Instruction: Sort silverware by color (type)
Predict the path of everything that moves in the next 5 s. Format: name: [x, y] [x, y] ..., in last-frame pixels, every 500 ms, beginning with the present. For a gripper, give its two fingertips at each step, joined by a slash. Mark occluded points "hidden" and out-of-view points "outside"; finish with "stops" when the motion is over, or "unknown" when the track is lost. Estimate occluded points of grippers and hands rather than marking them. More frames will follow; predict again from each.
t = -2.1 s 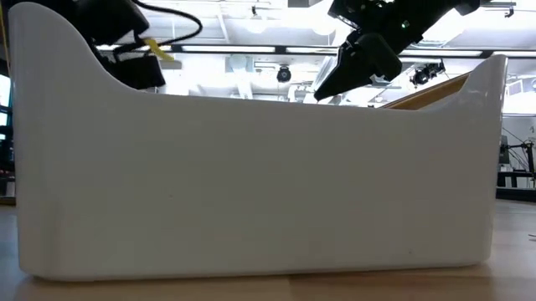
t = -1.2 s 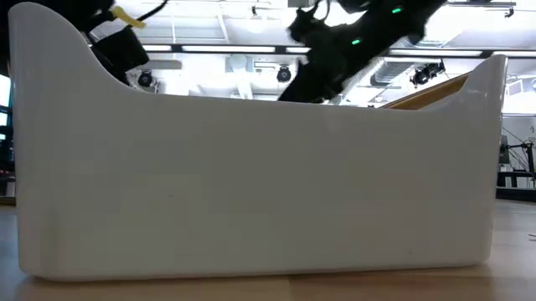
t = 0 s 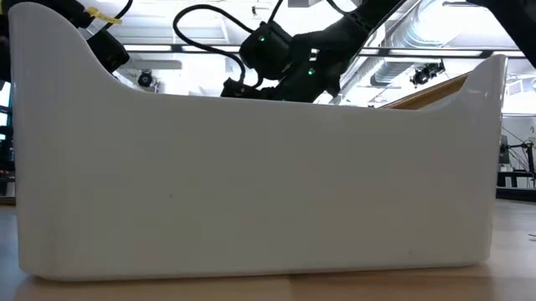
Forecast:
robot's right gripper: [220, 175]/[224, 174] [222, 176]/[223, 176] [221, 171]/[221, 171] [227, 167]/[227, 167] [231, 161]/[231, 161] [239, 161]/[241, 161] [247, 170]/[253, 171] [240, 157]/[244, 157] [262, 169]/[263, 169] [263, 179]/[267, 179] [264, 185]/[264, 185]

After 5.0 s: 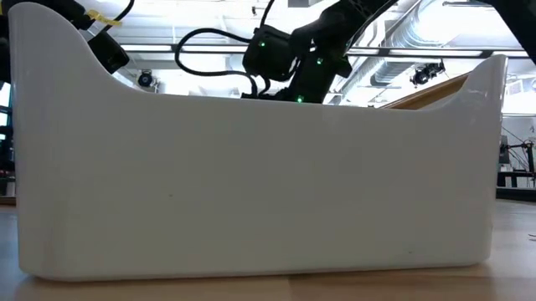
robot's right gripper: [264, 185]/[264, 185] [264, 170]/[264, 171] [273, 164]/[273, 165] [284, 167]/[284, 167] [302, 170]/[302, 170] [308, 170]/[309, 170] [296, 148]/[296, 148] [268, 140]/[269, 140] [276, 123]/[276, 123] [299, 139]/[300, 139] [300, 137]/[305, 140]

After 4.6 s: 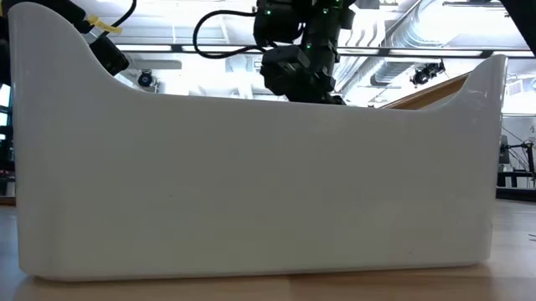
robot's left gripper: [157, 111]/[157, 111] [157, 111]/[157, 111] [156, 114]/[156, 114] [156, 113]/[156, 113] [156, 113]/[156, 113] [155, 113]/[155, 113] [159, 119]/[159, 119] [170, 125]/[170, 125] [179, 128]/[179, 128] stops
robot's right gripper: [299, 139]/[300, 140] [302, 133]/[307, 136] [377, 102]/[377, 102] [357, 127]/[357, 127] [366, 128]/[366, 128] [357, 161]/[357, 161] [327, 149]/[327, 149] [365, 140]/[365, 140] [341, 155]/[341, 155] [347, 141]/[347, 141] [339, 158]/[339, 158]

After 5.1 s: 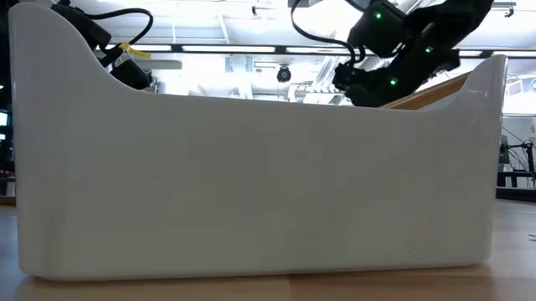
white plastic bin with wooden handle: [255, 167] [255, 167] [255, 167] [255, 167] [261, 168] [267, 169] stops
brown wooden utensil: hidden hidden hidden hidden hidden [59, 211] [59, 211] [59, 211] [50, 203] [60, 129] [85, 55]
robot's left gripper: [178, 130]/[178, 130] [178, 122]/[178, 122] [127, 69]/[127, 69] [111, 121]/[111, 121] [119, 107]/[119, 107] [49, 154]/[34, 155] [63, 174]/[44, 173] [56, 177]/[37, 177] [44, 180]/[43, 180] [123, 72]/[123, 72] outside
robot's right gripper: [331, 153]/[331, 153] [327, 147]/[327, 147] [347, 107]/[347, 107] [358, 108]/[358, 108] stops

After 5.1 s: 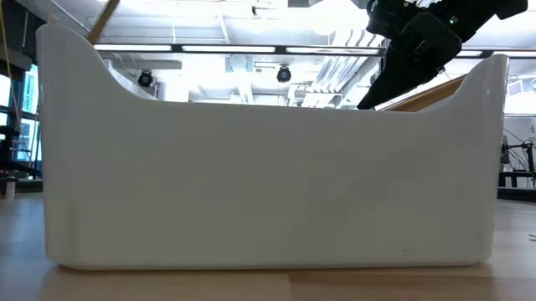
white plastic bin with wooden handle: [270, 170] [270, 170] [270, 170] [276, 172] [250, 172] stops
brown wooden utensil: [90, 40] [141, 48] [191, 57] [244, 68] hidden hidden hidden hidden hidden hidden hidden
robot's left gripper: outside outside outside outside outside outside [188, 40]/[188, 40] [187, 85]/[187, 85] [185, 82]/[185, 82] [185, 89]/[185, 88] [182, 97]/[182, 97]
robot's right gripper: [358, 108]/[358, 108] [360, 110]/[360, 110] [360, 110]/[360, 110] [363, 113]/[363, 113] [366, 116]/[366, 116] [394, 161]/[394, 161] [384, 172]/[387, 170] [384, 189]/[389, 188] [387, 199]/[391, 198] [383, 195]/[385, 195] [358, 154]/[358, 154]

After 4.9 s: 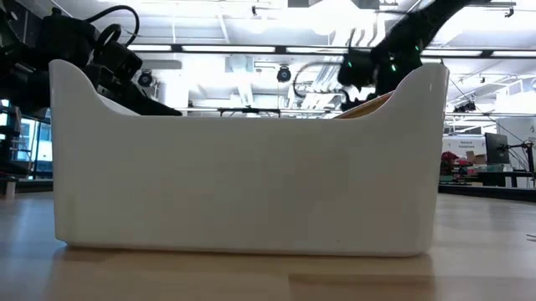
robot's left gripper: [182, 97]/[182, 97] [180, 105]/[180, 105] [180, 105]/[180, 105] [178, 109]/[178, 109] stops
robot's right gripper: [363, 166]/[364, 166] [386, 152]/[387, 151] [403, 177]/[404, 175] [404, 193]/[405, 191] [405, 196]/[406, 196] [397, 179]/[397, 179] [370, 140]/[370, 140] [312, 118]/[312, 118] [291, 145]/[291, 145] [297, 149]/[297, 149] [295, 150]/[298, 150]

